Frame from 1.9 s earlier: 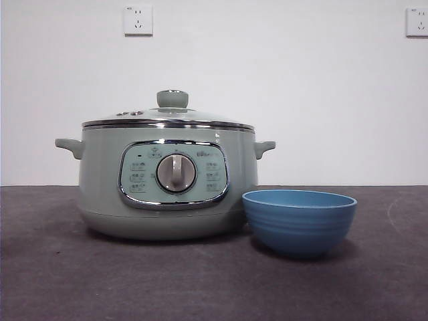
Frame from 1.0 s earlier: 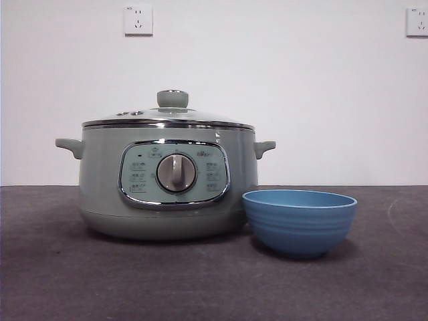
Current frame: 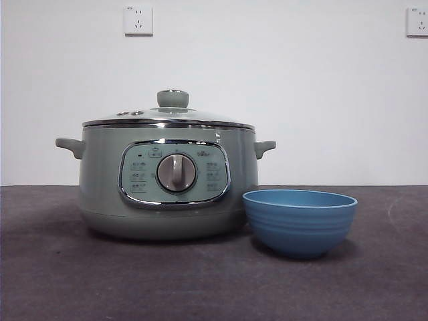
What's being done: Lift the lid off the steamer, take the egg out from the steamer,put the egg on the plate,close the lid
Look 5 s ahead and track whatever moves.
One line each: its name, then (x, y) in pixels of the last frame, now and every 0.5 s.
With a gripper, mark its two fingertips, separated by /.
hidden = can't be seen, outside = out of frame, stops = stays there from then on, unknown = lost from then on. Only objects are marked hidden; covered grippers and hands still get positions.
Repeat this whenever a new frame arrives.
glass lid with green knob: (169, 113) (169, 113) (169, 113) (169, 113) (169, 113) (167, 111) (154, 66) hidden hidden hidden hidden
left gripper: outside (95, 6)/(132, 1) (149, 61)/(191, 42) (157, 106)/(199, 97) (160, 107)/(191, 106) (158, 104)/(190, 103) (141, 51)/(177, 48) outside outside outside outside
right gripper: outside outside outside outside outside outside outside (232, 10)/(271, 34) (143, 74)/(199, 97) (142, 161)/(192, 168) (148, 169)/(180, 174)

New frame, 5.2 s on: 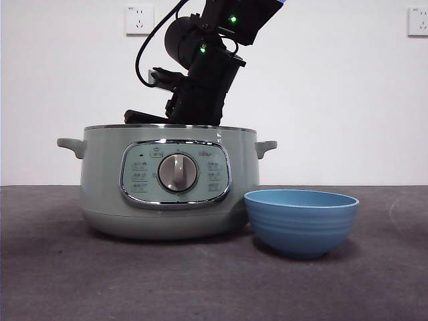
glass lid with green knob: hidden hidden hidden hidden hidden hidden hidden (146, 48) (160, 84) (164, 106) (167, 109)
brown egg: hidden hidden (312, 83) (295, 179) (292, 217) hidden hidden hidden hidden hidden hidden
left gripper: outside outside outside outside outside outside outside (134, 27)/(171, 23) (149, 69)/(183, 66) (155, 98)/(188, 97) (158, 103)/(191, 102)
right gripper: (150, 173)/(175, 177) outside (287, 87)/(331, 88) (272, 184)/(311, 183) (271, 224)/(307, 225) (278, 184)/(320, 189) (313, 20)/(354, 26) outside outside outside outside

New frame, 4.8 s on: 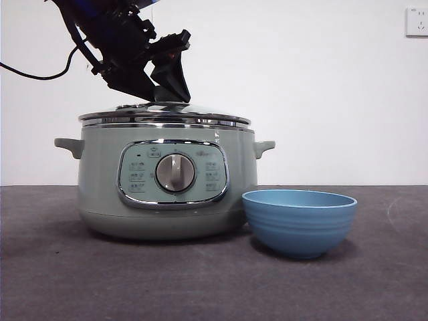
left gripper: (156, 102)/(189, 101) (161, 104)/(193, 102) (161, 106)/(193, 105) (159, 108)/(193, 107) (152, 99)/(197, 93) (121, 9)/(160, 0) outside outside outside outside outside

